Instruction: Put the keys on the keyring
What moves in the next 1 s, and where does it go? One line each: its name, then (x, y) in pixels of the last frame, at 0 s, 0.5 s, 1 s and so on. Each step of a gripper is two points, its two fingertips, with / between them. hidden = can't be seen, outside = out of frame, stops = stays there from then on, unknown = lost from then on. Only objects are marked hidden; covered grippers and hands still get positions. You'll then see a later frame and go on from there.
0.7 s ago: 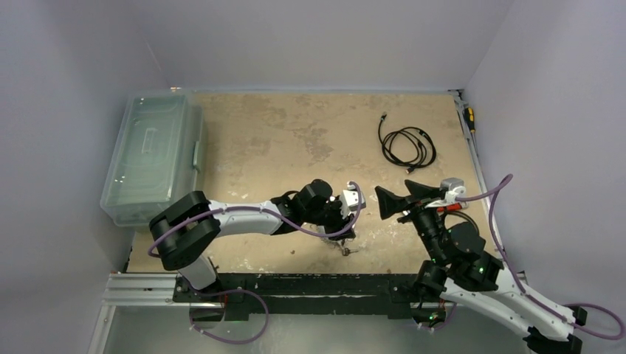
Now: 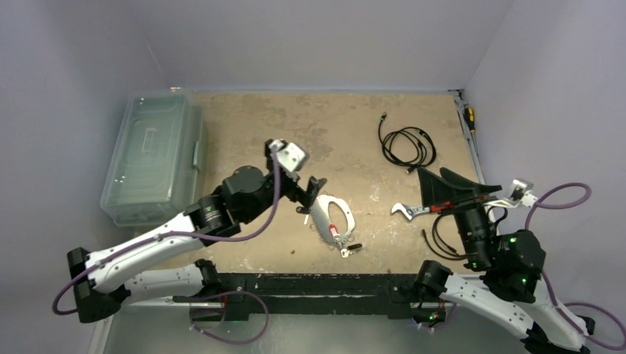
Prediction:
robot's left gripper: (299, 154)/(326, 179) (209, 163)/(247, 163) (217, 164)/(255, 165)
robot's right gripper: (420, 166)/(441, 166) (423, 176)/(440, 177) (404, 175)/(425, 175)

